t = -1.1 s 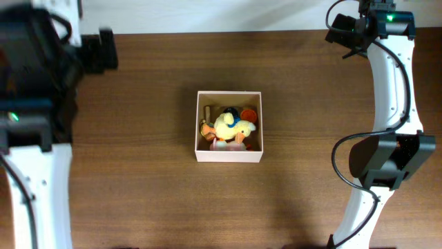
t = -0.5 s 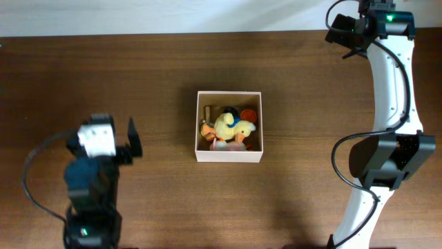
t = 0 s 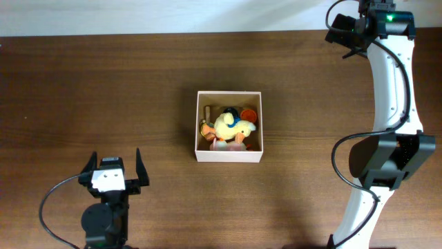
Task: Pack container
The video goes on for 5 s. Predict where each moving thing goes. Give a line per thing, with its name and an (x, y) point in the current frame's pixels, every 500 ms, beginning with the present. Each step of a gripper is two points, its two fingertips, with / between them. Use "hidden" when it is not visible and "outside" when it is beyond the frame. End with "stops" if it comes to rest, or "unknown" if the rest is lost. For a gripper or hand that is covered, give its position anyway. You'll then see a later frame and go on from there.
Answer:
robot's left gripper: (95, 155)/(135, 151) (94, 164)/(133, 158) stops
robot's right gripper: (334, 35)/(366, 48) (334, 35)/(366, 48) (334, 35)/(366, 48) (334, 35)/(366, 48) (327, 63)/(362, 73) (341, 75)/(383, 85) (311, 136)/(350, 131) (295, 161)/(329, 151) (290, 165)/(324, 153) stops

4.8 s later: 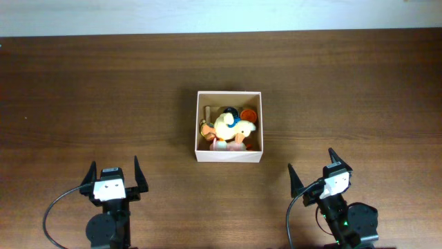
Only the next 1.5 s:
robot's right gripper: (290, 165)/(324, 153) (290, 165)/(324, 153) (294, 163)/(328, 152) (299, 161)/(334, 152)

